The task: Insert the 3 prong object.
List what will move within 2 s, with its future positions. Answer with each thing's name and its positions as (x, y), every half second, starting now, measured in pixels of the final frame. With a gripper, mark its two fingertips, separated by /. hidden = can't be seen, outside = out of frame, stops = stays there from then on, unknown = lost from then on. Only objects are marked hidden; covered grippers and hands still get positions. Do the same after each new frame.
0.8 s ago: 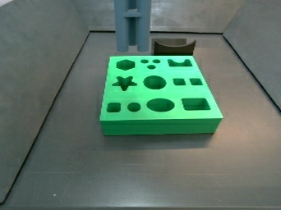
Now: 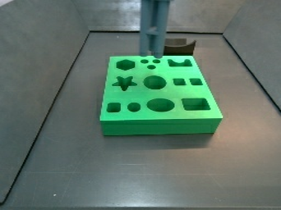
blue three-prong peg: (154, 25) (156, 24) (159, 24) (155, 28) (150, 34)
robot gripper: outside outside (178, 8)/(151, 3) (171, 17)/(147, 11) (162, 29)/(142, 21)

